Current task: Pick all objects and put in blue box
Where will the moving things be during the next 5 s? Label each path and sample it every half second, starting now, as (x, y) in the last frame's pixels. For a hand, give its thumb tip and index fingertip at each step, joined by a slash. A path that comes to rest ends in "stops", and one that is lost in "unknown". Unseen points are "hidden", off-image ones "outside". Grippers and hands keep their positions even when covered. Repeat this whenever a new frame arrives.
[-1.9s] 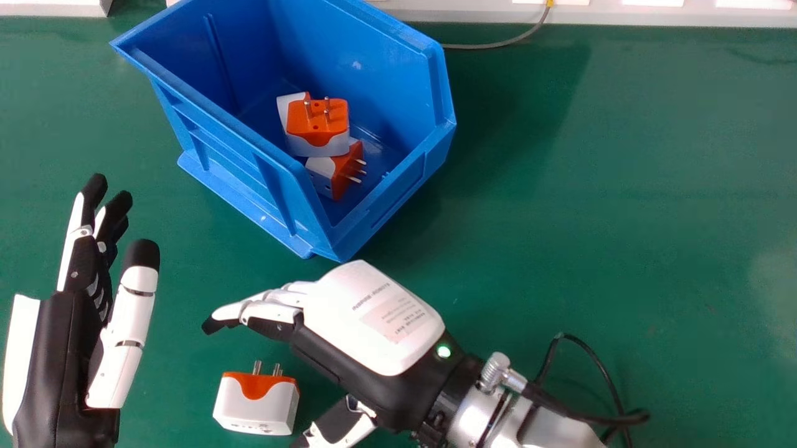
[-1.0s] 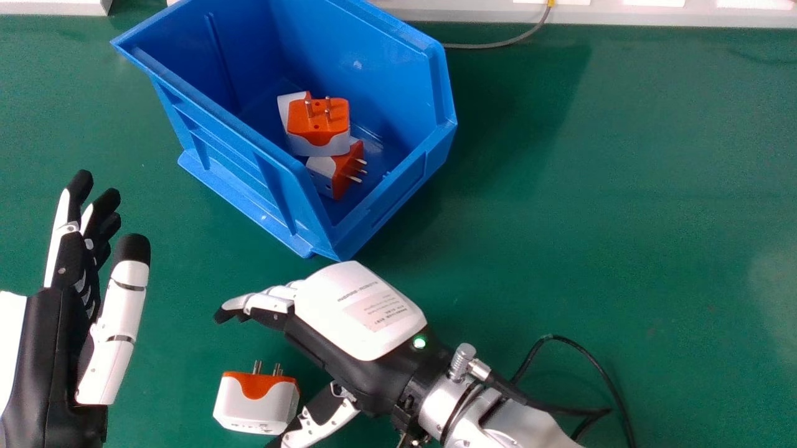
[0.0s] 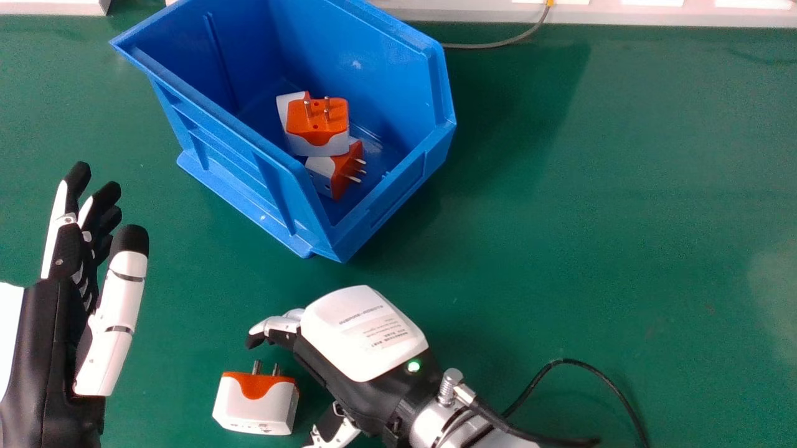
white and orange plug adapter: (257, 402) (257, 402) (257, 402) (255, 403) (253, 403) (250, 403) (249, 403) (247, 404) (243, 408) (235, 419) (232, 424)
right robot hand: (296, 447)/(250, 343) (288, 447)/(252, 339) (285, 447)/(254, 340) (282, 447)/(253, 341) (279, 447)/(250, 339) (276, 447)/(248, 340) (273, 447)/(248, 345) (270, 447)/(240, 362) (267, 447)/(234, 375) (264, 447)/(229, 387) (264, 447)/(227, 393)

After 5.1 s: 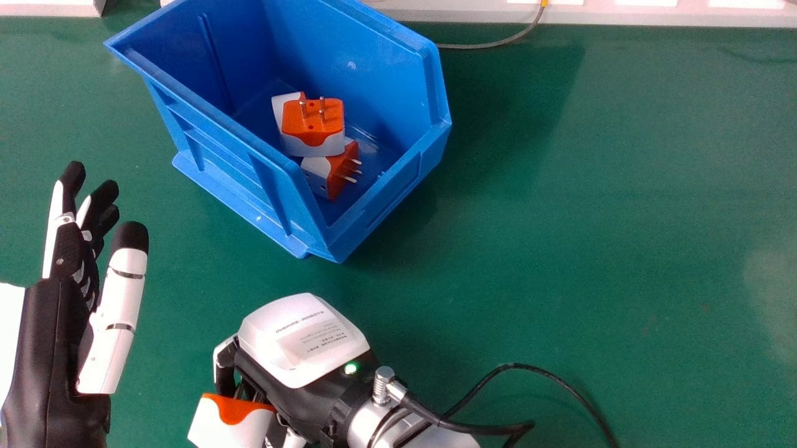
white and orange plug adapter: (232, 424) (235, 417) (229, 393) (249, 375) (268, 357) (311, 331) (387, 292) (410, 208) (367, 158) (352, 125) (336, 92)
left robot hand: (133, 227)/(76, 165) (133, 224)/(75, 162) (131, 227)/(72, 163) (127, 227)/(67, 163) (123, 227)/(63, 162) (120, 224)/(59, 159) (118, 217)/(57, 152) (121, 210)/(58, 146) (117, 214)/(56, 148) (112, 217)/(52, 149) (107, 220)/(47, 151)
right robot hand: (264, 447)/(227, 393) (267, 447)/(233, 386) (253, 444)/(227, 360) (269, 432)/(244, 336) (284, 419)/(262, 312) (322, 397)/(304, 282) (392, 358)/(382, 243) (411, 273)/(406, 158) (372, 223)/(367, 112) (361, 184)/(352, 85) (350, 146)/(337, 57)

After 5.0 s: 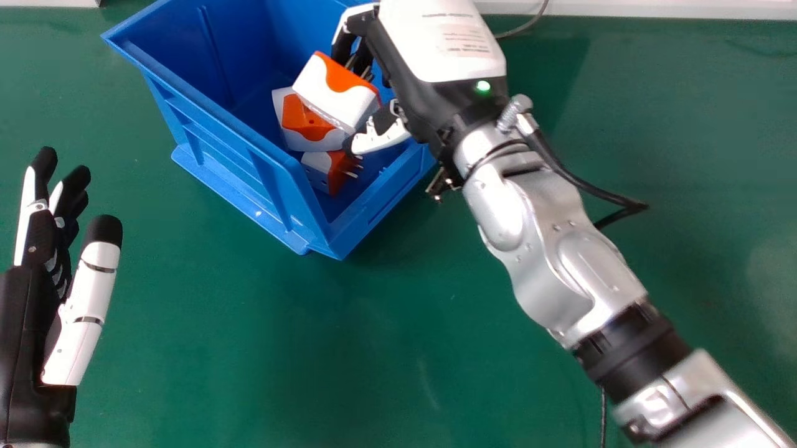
white and orange plug adapter: (336, 92) (312, 107) (311, 118) (319, 117) (321, 112) (319, 119) (311, 165) (311, 185) stops
white and orange plug adapter: (314, 122) (314, 122) (316, 121) (320, 120) (323, 119) (323, 112) (327, 104) (341, 107) stops
right robot hand: (350, 146)/(337, 57) (326, 157)/(313, 75) (324, 164)/(313, 88) (333, 163)/(320, 87) (333, 160)/(325, 84) (334, 160)/(322, 79) (341, 173)/(321, 81) (342, 171)/(321, 76) (342, 168)/(321, 70) (310, 123)/(281, 14) (329, 140)/(305, 16)

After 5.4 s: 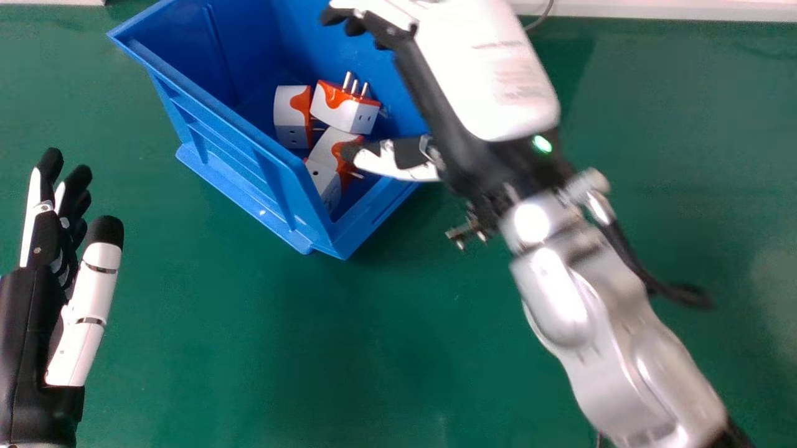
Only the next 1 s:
left robot hand: (108, 221)/(54, 152) (127, 215)/(70, 148) (157, 207)/(120, 141)
right robot hand: (345, 153)/(324, 17) (446, 200)/(506, 63) (588, 187)/(613, 90)

